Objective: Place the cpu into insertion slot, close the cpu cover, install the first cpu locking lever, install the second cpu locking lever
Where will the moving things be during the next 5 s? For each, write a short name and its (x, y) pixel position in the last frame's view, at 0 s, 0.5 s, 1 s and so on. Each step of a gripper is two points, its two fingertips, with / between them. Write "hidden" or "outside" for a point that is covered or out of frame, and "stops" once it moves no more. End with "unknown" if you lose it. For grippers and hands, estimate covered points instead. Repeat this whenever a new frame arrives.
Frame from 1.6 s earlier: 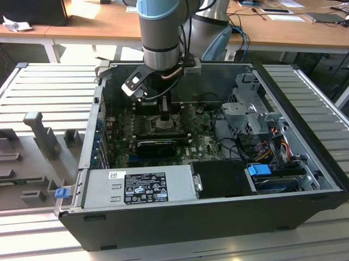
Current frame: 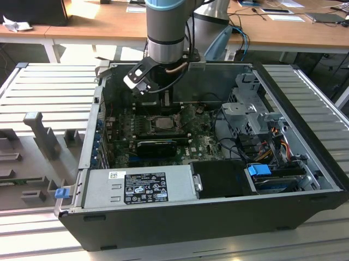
gripper: (165, 116)/(165, 116) (168, 115)/(168, 115) (171, 115)/(171, 115) (174, 115)/(174, 115) (174, 114)/(174, 113) (174, 112)/(174, 112) (174, 110)/(174, 110) (174, 109)/(174, 109) (176, 109)/(176, 109) (177, 108)/(177, 108) (179, 108)/(179, 108)

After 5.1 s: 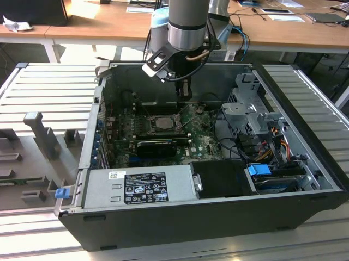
gripper: (180, 108)/(180, 108) (182, 108)/(182, 108) (183, 108)/(183, 108) (185, 108)/(185, 108) (188, 108)/(188, 108) (189, 108)/(189, 107) (192, 107)/(192, 107) (195, 107)/(195, 107) (200, 107)/(200, 107) (203, 107)/(203, 107) (206, 107)/(206, 107)

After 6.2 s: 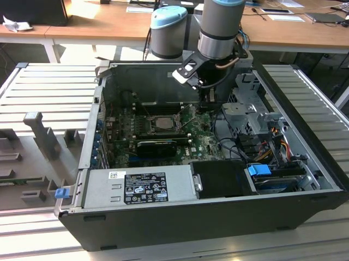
gripper: (202, 112)/(202, 112) (199, 113)/(199, 113) (197, 113)/(197, 113) (196, 113)/(196, 113) (195, 113)/(195, 113) (195, 113)/(195, 113) stops

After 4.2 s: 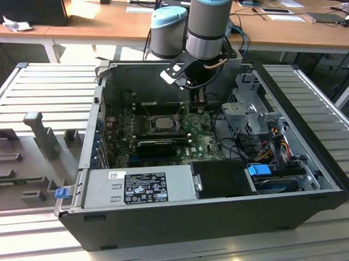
gripper: (193, 113)/(193, 113) (193, 113)/(192, 113) (192, 113)/(192, 113) (192, 113)/(192, 113) (191, 113)/(191, 113) (190, 113)/(190, 113) (189, 113)/(189, 113) (188, 113)/(188, 113) (188, 113)/(188, 113) stops

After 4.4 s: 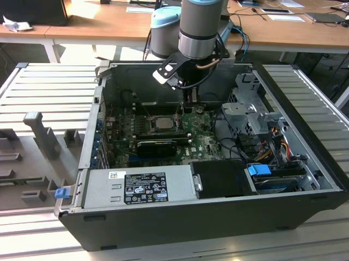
metal CPU socket cover: (178, 113) (178, 113) (177, 113) (176, 113) (165, 123) stops
CPU locking lever: (180, 108) (179, 107) (179, 107) (178, 107) (178, 107) (175, 107) (173, 107) (171, 109) (169, 110) (166, 112) (165, 114)
gripper: (187, 113)/(187, 113) (185, 113)/(185, 113) (184, 113)/(184, 113) (183, 113)/(183, 113) (181, 113)/(181, 113) (178, 114)/(178, 114) (175, 115)/(175, 114) (174, 116)/(174, 116) (169, 116)/(169, 116) (165, 116)/(165, 116) (164, 116)/(164, 116)

